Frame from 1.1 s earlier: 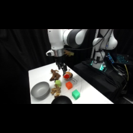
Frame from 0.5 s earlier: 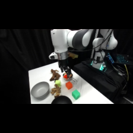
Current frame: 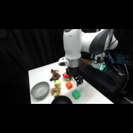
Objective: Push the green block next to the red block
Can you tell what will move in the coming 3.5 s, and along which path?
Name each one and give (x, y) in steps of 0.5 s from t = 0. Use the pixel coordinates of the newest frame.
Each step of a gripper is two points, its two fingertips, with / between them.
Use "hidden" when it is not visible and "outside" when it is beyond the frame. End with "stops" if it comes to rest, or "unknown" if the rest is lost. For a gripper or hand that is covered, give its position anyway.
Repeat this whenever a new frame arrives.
green block: (76, 95) (76, 95) (76, 95) (76, 95) (73, 91) (69, 87) (69, 88) (69, 88)
red block: (69, 85) (69, 85) (69, 85) (69, 85) (68, 85) (67, 83) stops
gripper: (70, 79)/(78, 85) (78, 90)/(87, 99) (82, 99)/(92, 109) (80, 101)/(89, 110) (74, 95)/(80, 104) (67, 87)/(72, 94) (70, 83)/(76, 89) (65, 69)/(71, 74)

